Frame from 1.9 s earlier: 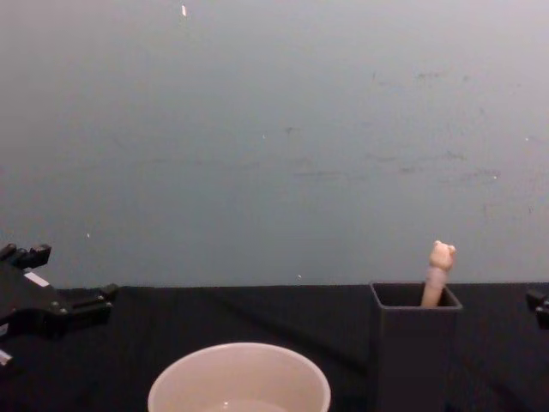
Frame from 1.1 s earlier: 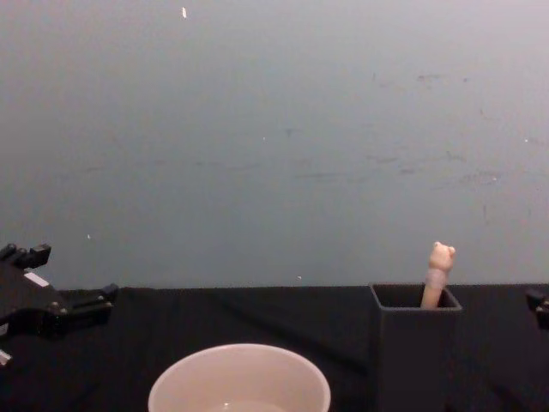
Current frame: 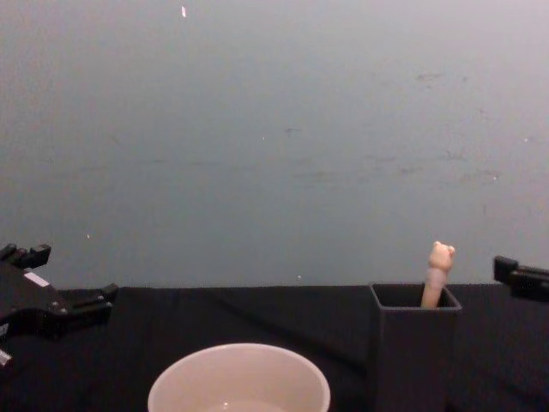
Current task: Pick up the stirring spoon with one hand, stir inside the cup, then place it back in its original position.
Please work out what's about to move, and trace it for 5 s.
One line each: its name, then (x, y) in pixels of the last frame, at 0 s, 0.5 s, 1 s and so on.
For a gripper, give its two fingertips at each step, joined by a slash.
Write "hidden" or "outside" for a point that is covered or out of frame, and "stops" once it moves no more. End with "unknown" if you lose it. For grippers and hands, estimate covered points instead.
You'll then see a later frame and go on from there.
spoon with pink bear handle: (425, 321) (425, 321) (425, 321) (425, 321) (425, 321) (425, 321) (425, 321) (427, 321) (429, 320) (428, 316) (437, 276)
robot's right gripper: (505, 267)/outside (454, 270)/(510, 243) (421, 269)/(476, 247) (411, 270)/(465, 251) (407, 273)/(460, 255) (407, 273)/(460, 255) (417, 269)/(449, 258) (429, 266)/(442, 262) (429, 266)/(442, 262) (429, 262)/(441, 258) (439, 219)/(451, 216)

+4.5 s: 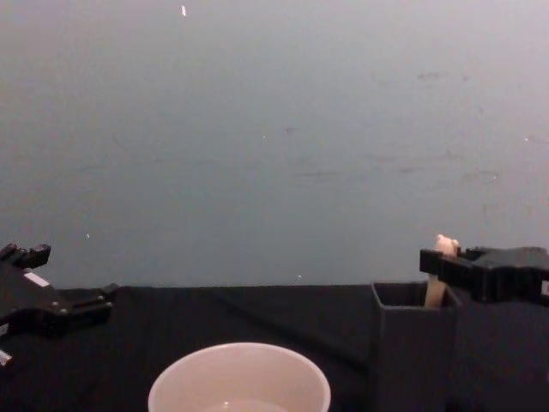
spoon with pink bear handle: (428, 316) (437, 276) (437, 215) (427, 154) (377, 160) (311, 194) (280, 265) (266, 324) (254, 349) (243, 352) (262, 342)
robot's right gripper: (429, 262)/(441, 258) (439, 219)/(451, 216) (449, 151)/(461, 150) (448, 86)/(461, 86) (396, 85)/(408, 86) (327, 110)/(339, 111) (286, 179)/(299, 175) (267, 253)/(279, 245) (230, 296)/(243, 285) (211, 294)/(224, 283) (244, 271)/(256, 262)

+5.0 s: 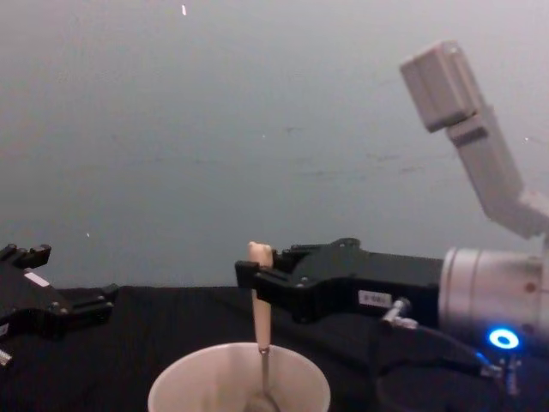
spoon with pink bear handle: (262, 342) (283, 357) (244, 367) (237, 346) (250, 331) (275, 343) (272, 357) (241, 367) (260, 349) (278, 331) (259, 337)
robot's right gripper: (244, 271)/(256, 262) (267, 277)/(279, 268) (232, 286)/(245, 276) (201, 263)/(215, 255) (240, 257)/(253, 249) (275, 264)/(287, 256) (263, 288)/(275, 279) (218, 288)/(231, 278) (214, 272)/(227, 263) (263, 262)/(275, 254) (286, 273)/(297, 264)

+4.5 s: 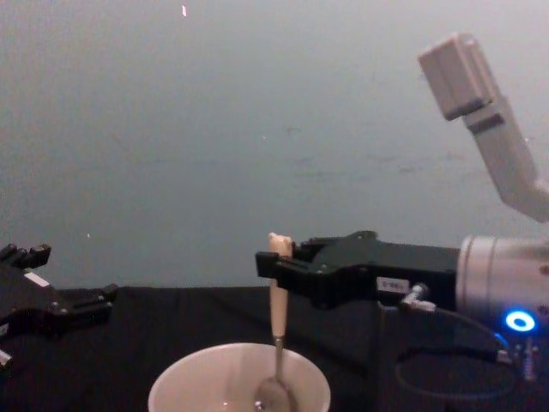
spoon with pink bear handle: (278, 331) (259, 337) (241, 342) (231, 339) (271, 340) (276, 352) (263, 329) (290, 283) (328, 232) (366, 182) (393, 204)
robot's right gripper: (263, 262)/(275, 254) (286, 273)/(297, 264) (236, 296)/(249, 285) (219, 268)/(232, 260) (261, 268)/(273, 259) (272, 277)/(284, 268) (253, 250)/(266, 243) (265, 228)/(278, 222) (315, 152)/(328, 150) (380, 103)/(391, 103) (442, 100)/(453, 99)

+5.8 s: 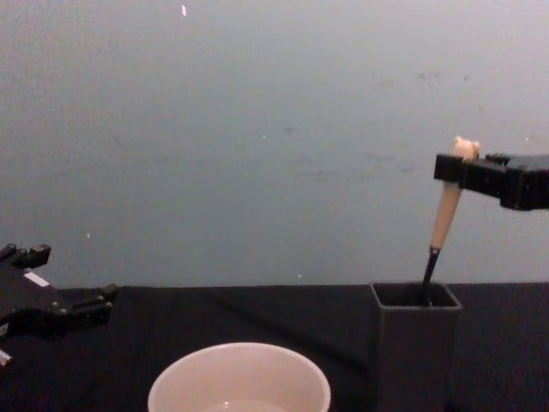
spoon with pink bear handle: (436, 239) (425, 276) (420, 301) (421, 313) (423, 316) (423, 317) (428, 320) stops
robot's right gripper: (444, 165)/(455, 162) (431, 209)/(442, 208) (424, 237)/(435, 236) (425, 253)/(436, 251) (426, 258)/(437, 256) (426, 257)/(437, 255) (422, 257)/(439, 254) (409, 260)/(448, 252) (425, 200)/(481, 192) (474, 233)/(543, 214) (484, 318)/outside

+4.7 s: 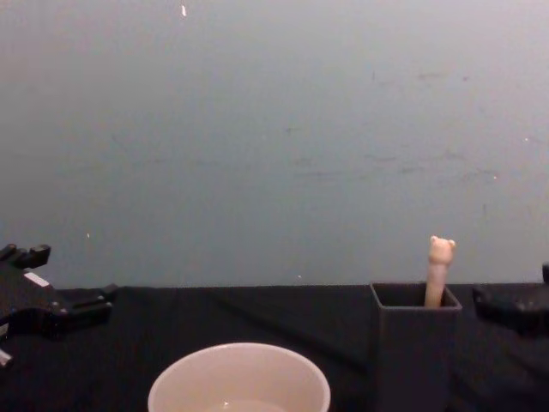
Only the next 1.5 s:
robot's right gripper: (480, 286)/(547, 264) (484, 317)/outside (483, 312)/outside (483, 310)/outside

